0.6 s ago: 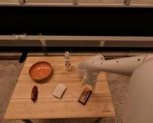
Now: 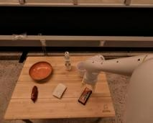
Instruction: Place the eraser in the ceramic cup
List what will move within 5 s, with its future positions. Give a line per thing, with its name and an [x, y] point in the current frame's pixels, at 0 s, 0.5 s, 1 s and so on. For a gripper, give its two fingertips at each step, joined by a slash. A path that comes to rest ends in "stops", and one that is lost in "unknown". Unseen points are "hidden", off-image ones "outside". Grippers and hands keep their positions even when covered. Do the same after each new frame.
black and orange eraser: [85, 96] [85, 96] [85, 96] [85, 96] [85, 96] [85, 96] [85, 96] [85, 97] [86, 92] [88, 80] [88, 68]
robot's right gripper: [81, 87]/[94, 90] [81, 87]/[94, 90] [81, 87]/[94, 90] [81, 87]/[94, 90] [81, 89]/[94, 93] [81, 92]/[94, 95] [81, 92]/[94, 96] [83, 93]/[91, 96] [87, 90]/[88, 90] [89, 78]/[90, 78] [89, 65]/[90, 66]

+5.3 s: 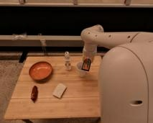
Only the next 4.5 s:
black and orange eraser: [87, 64] [85, 64] [84, 63] [84, 63] [85, 63] [84, 62] [84, 61] [84, 61] [83, 63] [82, 66]
robot's right gripper: [88, 61]/[89, 62] [85, 61]/[86, 61] [85, 61]/[86, 61] [86, 61]/[87, 61] [86, 61]/[87, 61] [84, 57]/[85, 57] [82, 57]/[88, 57] [78, 56]/[92, 56] [77, 57]/[92, 57] [76, 54]/[91, 53]

